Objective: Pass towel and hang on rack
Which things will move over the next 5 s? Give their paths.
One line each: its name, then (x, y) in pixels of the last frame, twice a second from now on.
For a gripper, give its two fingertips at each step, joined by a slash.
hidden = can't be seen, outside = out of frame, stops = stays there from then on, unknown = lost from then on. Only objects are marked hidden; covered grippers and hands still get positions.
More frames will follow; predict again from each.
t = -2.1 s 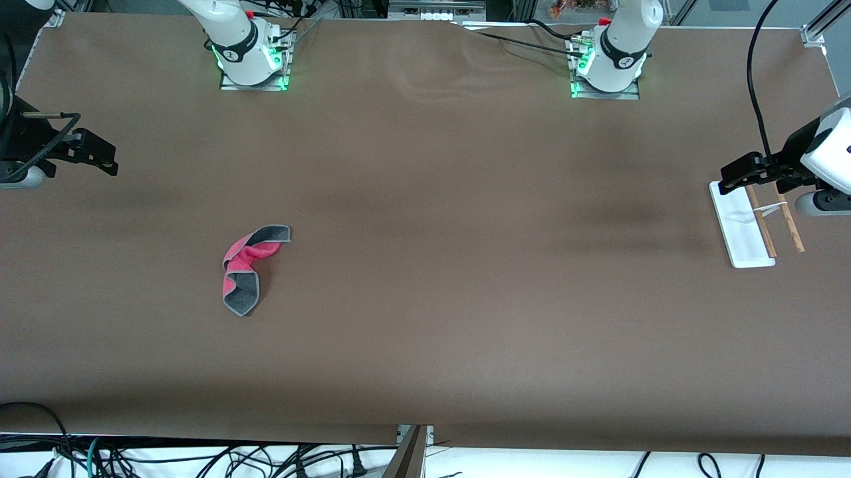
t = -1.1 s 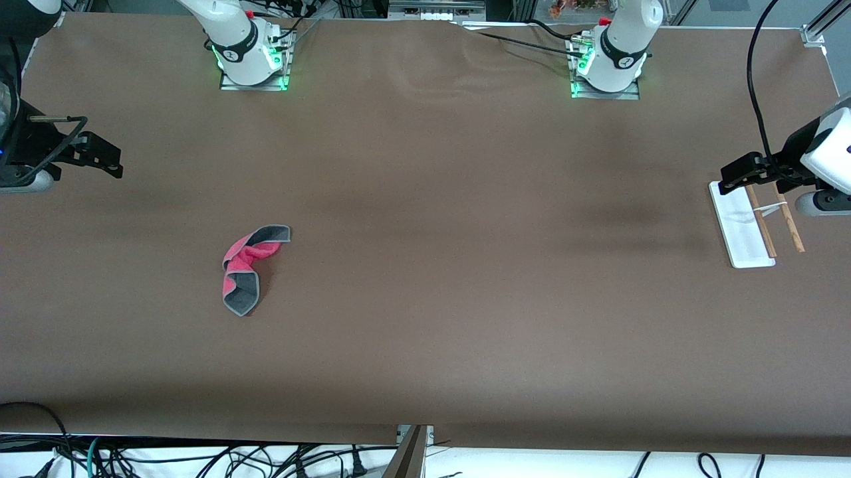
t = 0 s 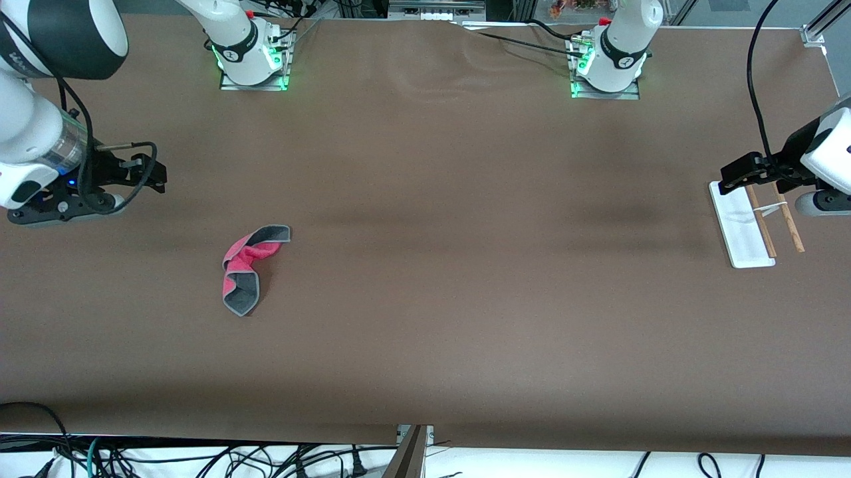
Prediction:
robot's right gripper: (105, 196)/(159, 188) (139, 223)/(186, 224) (177, 236)/(217, 249) (201, 239)/(237, 252) (204, 238)/(240, 251) (201, 240)/(236, 254) (208, 242)/(233, 252) (213, 244)/(228, 250) (217, 246)/(224, 248) (218, 252)/(218, 252) (192, 260)/(193, 260)

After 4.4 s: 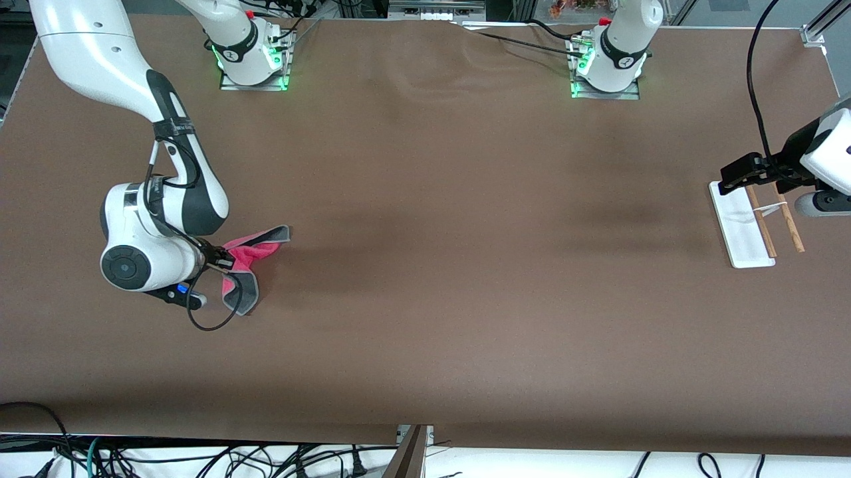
pink and grey towel: (247, 264) (245, 271) (266, 276) (346, 267) (411, 243) (444, 231) (478, 220) (485, 213) stops
robot's left gripper: (722, 189)/(774, 188) (722, 189)/(774, 188) (722, 189)/(774, 187) (722, 189)/(774, 187) (724, 189)/(776, 187) (709, 191)/(759, 191) (702, 204)/(748, 209) (675, 199)/(715, 212) (593, 217)/(619, 240) (527, 215)/(549, 248) (500, 211)/(521, 246)
robot's right gripper: (219, 250)/(220, 250) (193, 260)/(194, 260) (239, 256)/(240, 256) (320, 235)/(321, 235) (424, 192)/(425, 191) (456, 177)/(457, 177) (477, 171)/(478, 171) (489, 169)/(490, 169) stops

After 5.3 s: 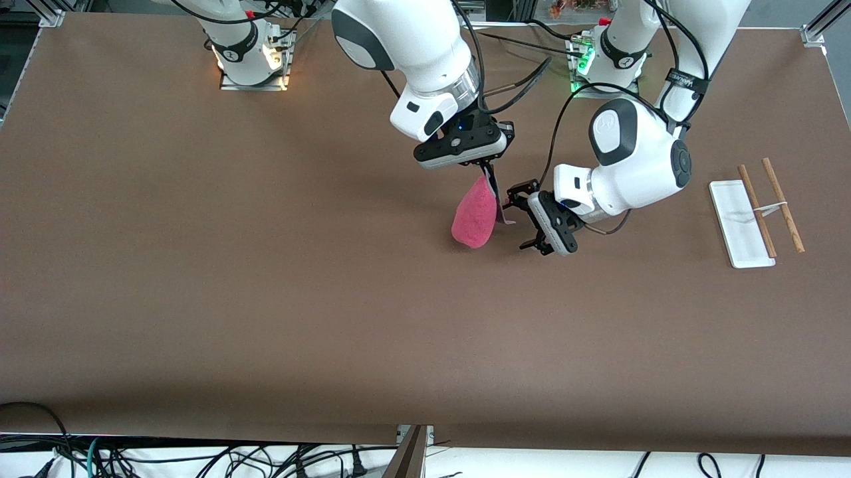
pink and grey towel: (477, 212) (480, 214) (481, 215) (479, 216) (480, 253) (508, 246) (607, 228) (673, 223) (749, 206) (768, 193) (773, 189)
robot's left gripper: (498, 210)/(518, 245) (497, 209)/(517, 244) (498, 221)/(506, 235) (501, 229)/(502, 229) (502, 229)/(503, 230) (532, 223)/(532, 224) (633, 209)/(633, 209) (713, 203)/(713, 204) (788, 181)/(788, 182) (824, 169)/(824, 170) (838, 169)/(838, 170)
robot's right gripper: (489, 171)/(490, 171) (488, 172)/(489, 172) (490, 173)/(491, 173) (490, 173)/(491, 173) (472, 180)/(494, 175) (385, 206)/(435, 198) (239, 262)/(291, 252) (104, 276)/(158, 270) (56, 221)/(112, 220) (68, 193)/(122, 193) (74, 181)/(127, 182)

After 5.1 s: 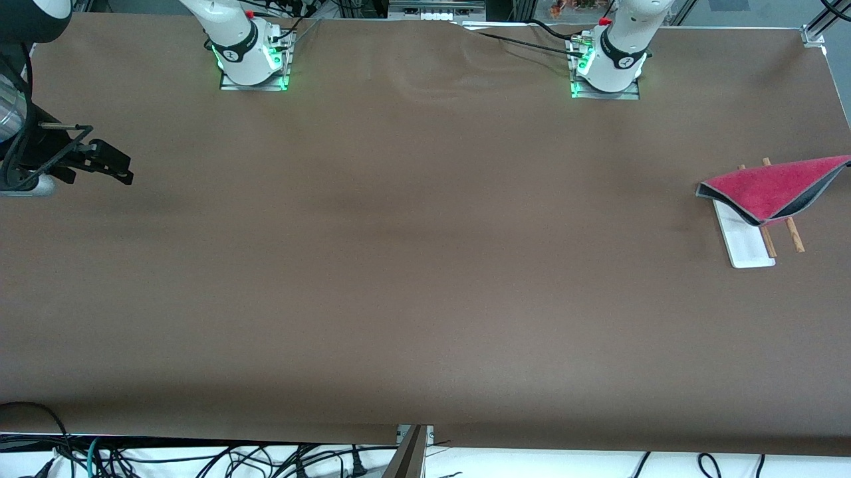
pink and grey towel: (774, 189) (775, 185) (773, 185) (766, 187) (751, 190) stops
robot's left gripper: (840, 168)/(840, 169) (841, 164)/(841, 165) (838, 167)/(839, 168) (827, 178)/(827, 179) (824, 176)/(830, 193) outside outside outside (834, 204)/outside (772, 187)/(820, 210) (730, 173)/(779, 182)
robot's right gripper: (75, 179)/(128, 180) (69, 182)/(122, 184) (70, 187)/(122, 189) (70, 189)/(122, 191) (67, 191)/(119, 194) stops

